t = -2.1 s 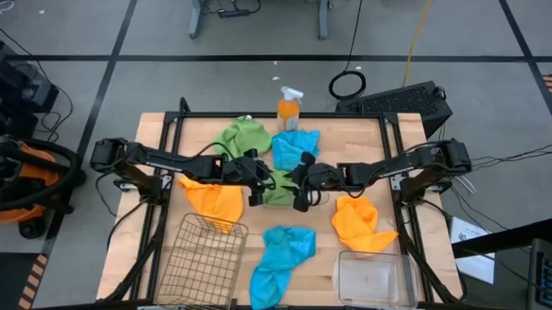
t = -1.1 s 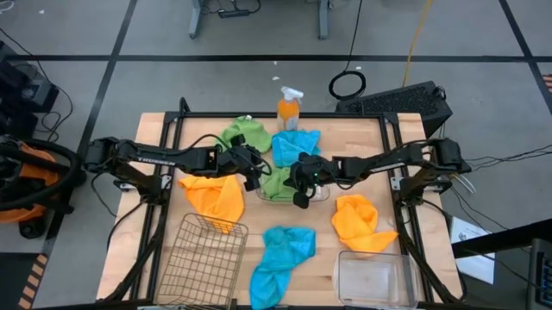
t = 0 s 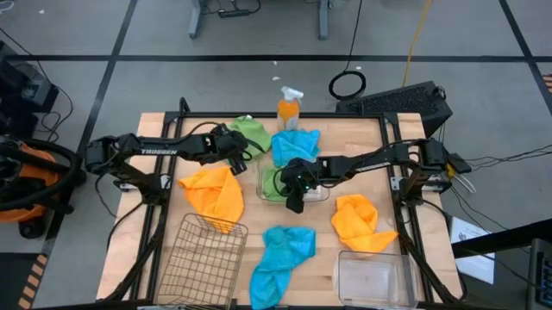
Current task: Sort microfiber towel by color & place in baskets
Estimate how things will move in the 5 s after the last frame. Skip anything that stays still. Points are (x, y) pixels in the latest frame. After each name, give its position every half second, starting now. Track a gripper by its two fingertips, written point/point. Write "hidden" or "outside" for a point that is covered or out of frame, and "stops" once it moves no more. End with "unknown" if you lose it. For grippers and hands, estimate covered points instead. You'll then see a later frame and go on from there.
green microfiber towel: (242, 139) (243, 140) (244, 140) (244, 140) (245, 140) (244, 139) (244, 139) (249, 153) (254, 174) (253, 187) (251, 191)
robot's left gripper: (237, 142)/(241, 152) (231, 132)/(240, 140) (229, 130)/(246, 140) (235, 133)/(248, 141) (240, 136)/(247, 141) (244, 134)/(245, 134) (240, 130)/(241, 130) (244, 147)/(244, 147) (247, 169)/(247, 169) (246, 185)/(246, 186) (251, 189)/(251, 189)
robot's right gripper: (281, 192)/(281, 192) (288, 194)/(288, 194) (289, 195)/(289, 195) (288, 195)/(288, 195) (287, 194)/(287, 194) (287, 195)/(287, 195) (275, 178)/(275, 178) (261, 178)/(263, 163) (266, 187)/(267, 170) (275, 204)/(275, 186) (260, 198)/(259, 174)

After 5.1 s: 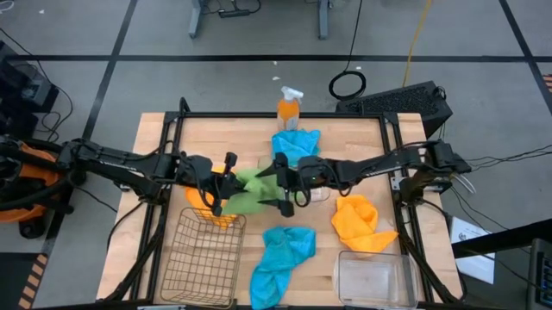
green microfiber towel: (251, 191) (250, 195) (263, 190) (279, 180) (279, 194) (278, 192) (274, 193) (270, 194) (270, 191) (273, 189) (277, 186)
robot's left gripper: (252, 189)/(252, 189) (253, 192)/(253, 193) (256, 178)/(255, 186) (253, 171)/(253, 190) (260, 192)/(256, 210) (265, 193)/(263, 209) (254, 187)/(254, 200) (262, 188)/(265, 203) (265, 179)/(269, 199) (269, 183)/(271, 192) (270, 178)/(271, 179)
robot's right gripper: (257, 200)/(255, 176) (255, 199)/(253, 188) (265, 185)/(265, 185) (284, 174)/(284, 174) (282, 194)/(282, 194) (279, 192)/(279, 191) (280, 194)/(280, 193) (271, 190)/(271, 189) (269, 183)/(269, 182) (270, 186)/(270, 184) (284, 186)/(286, 171)

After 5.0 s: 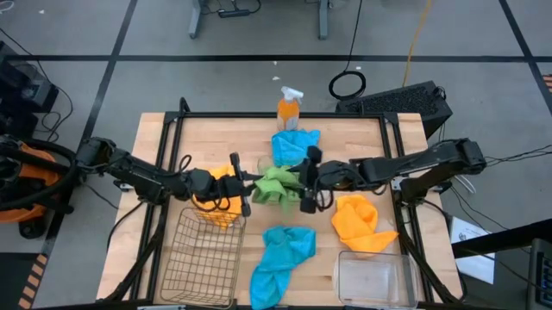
green microfiber towel: (277, 186) (279, 178) (277, 168) (276, 160) (276, 158) (277, 158) (278, 158) (280, 165) stops
robot's left gripper: (270, 178)/(271, 179) (270, 163)/(270, 164) (266, 149)/(266, 149) (264, 143)/(265, 143) (266, 144)/(267, 145) (267, 144)/(267, 144) (267, 144)/(267, 145) (269, 149)/(269, 149) (270, 156)/(270, 156) (268, 151)/(269, 152) (268, 151)/(269, 152)
robot's right gripper: (284, 186)/(286, 171) (283, 208)/(284, 185) (270, 191)/(275, 177) (262, 186)/(267, 172) (266, 176)/(270, 169) (267, 178)/(268, 175) (266, 172)/(269, 167) (274, 173)/(274, 173) (299, 172)/(299, 171) (296, 184)/(302, 172) (267, 176)/(282, 154)

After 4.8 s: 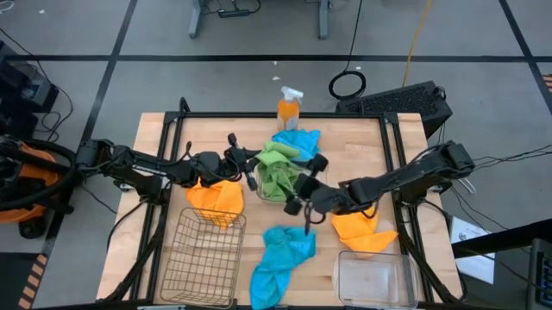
green microfiber towel: (278, 169) (277, 165) (278, 163) (281, 166) (281, 176) stops
robot's left gripper: (268, 151)/(269, 152) (269, 151)/(269, 152) (271, 165)/(271, 166) (271, 180)/(271, 194) (262, 162)/(266, 179) (273, 170)/(274, 189) (278, 179)/(277, 197) (270, 173)/(270, 190) (280, 175)/(280, 195) (283, 180)/(283, 182) (282, 167)/(282, 169)
robot's right gripper: (277, 181)/(289, 161) (267, 163)/(276, 150) (276, 154)/(276, 153) (286, 154)/(286, 154) (284, 170)/(284, 170) (279, 179)/(279, 179) (279, 178)/(279, 178) (285, 173)/(285, 173) (282, 175)/(282, 175) (285, 176)/(287, 172) (304, 193)/(310, 175)

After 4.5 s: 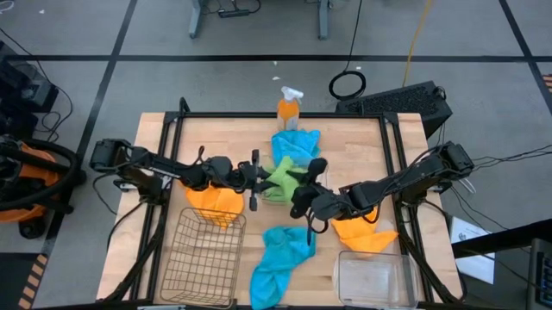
robot's left gripper: (283, 180)/(283, 182) (282, 167)/(282, 169) (281, 168)/(282, 171) (281, 171)/(281, 174) (280, 169)/(280, 178) (277, 168)/(277, 184) (270, 173)/(269, 190) stops
robot's right gripper: (285, 176)/(287, 172) (304, 193)/(310, 175) (287, 187)/(291, 168) (281, 180)/(284, 163) (293, 175)/(294, 173) (306, 183)/(307, 180) (307, 193)/(310, 180) (313, 189)/(316, 177) (310, 186)/(310, 185) (311, 186)/(311, 185) (295, 178)/(295, 177)

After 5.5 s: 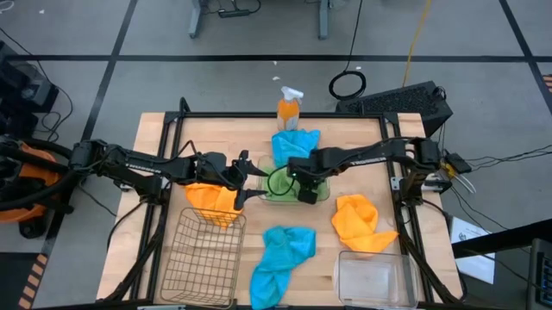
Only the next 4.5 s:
robot's left gripper: (268, 176)/(267, 192) (269, 176)/(267, 192) (268, 176)/(267, 192) (268, 174)/(267, 190) (263, 172)/(264, 188) (236, 164)/(242, 178) (225, 172)/(230, 185) (216, 168)/(226, 185) (218, 175)/(226, 191) (230, 182)/(231, 185)
robot's right gripper: (306, 182)/(307, 180) (308, 183)/(311, 171) (292, 174)/(292, 172) (293, 179)/(294, 178) (302, 173)/(302, 172) (304, 187)/(304, 186) (301, 192)/(301, 191) (297, 192)/(297, 191) stops

